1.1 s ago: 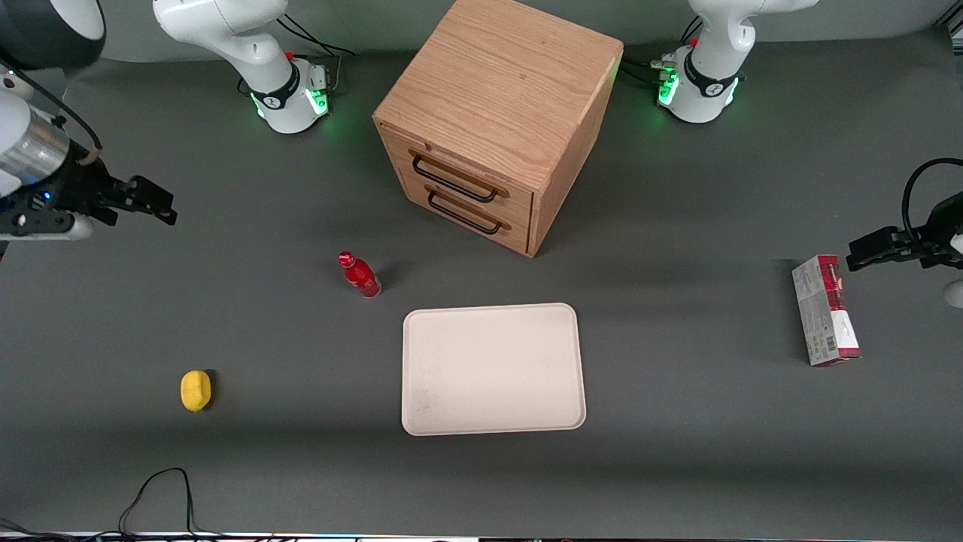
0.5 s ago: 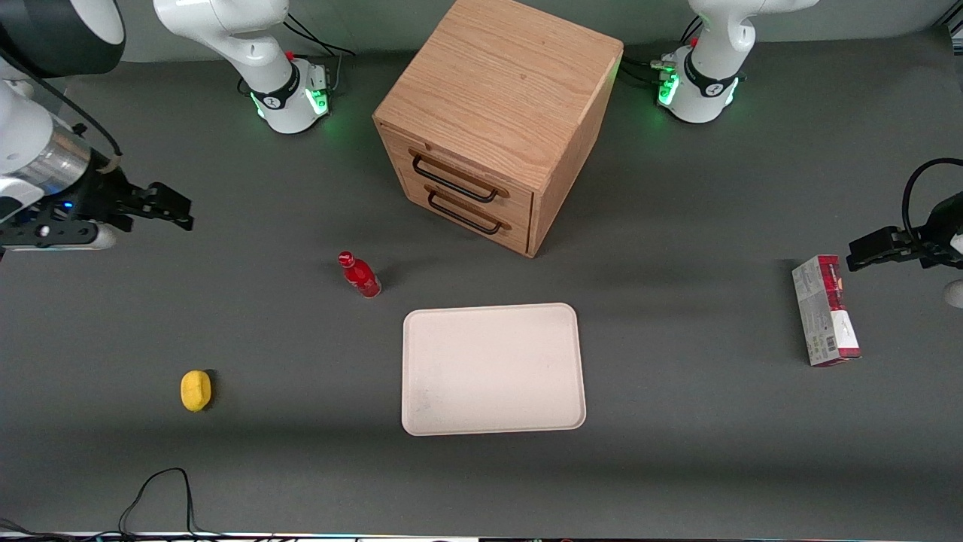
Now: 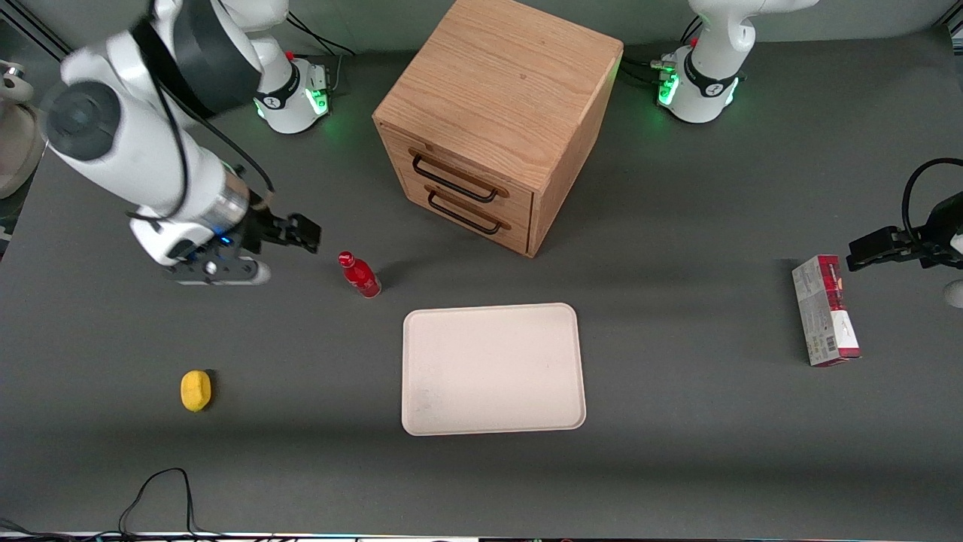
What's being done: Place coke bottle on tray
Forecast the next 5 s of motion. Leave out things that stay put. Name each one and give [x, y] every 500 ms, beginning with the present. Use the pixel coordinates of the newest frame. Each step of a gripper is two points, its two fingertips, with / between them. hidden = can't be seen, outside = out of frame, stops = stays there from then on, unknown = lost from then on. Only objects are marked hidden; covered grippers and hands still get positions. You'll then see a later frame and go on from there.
red coke bottle: [360, 275] [360, 275] [359, 275] [358, 275] [346, 275] [357, 314] [371, 359] [400, 386] [411, 391] stops
gripper: [259, 247]/[312, 247] [319, 268]/[363, 269] [325, 258]/[365, 259] [340, 261]/[354, 262] [328, 261]/[343, 261] [285, 269]/[304, 269] [345, 344]/[363, 342] [382, 378]/[398, 375] [394, 378]/[410, 375] [387, 381]/[421, 373] [357, 369]/[407, 360]

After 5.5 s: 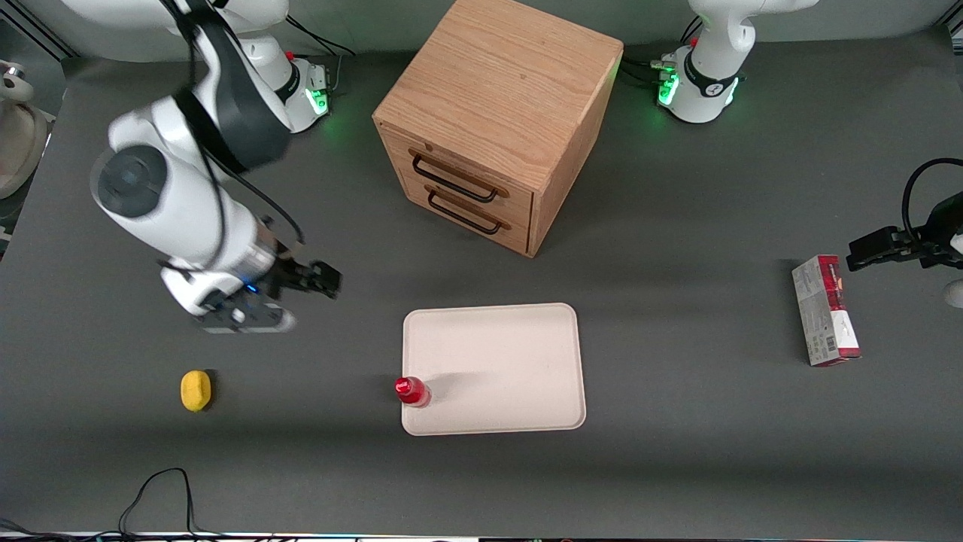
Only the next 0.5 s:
gripper: [280, 294]/[331, 293] [184, 220]/[236, 224]

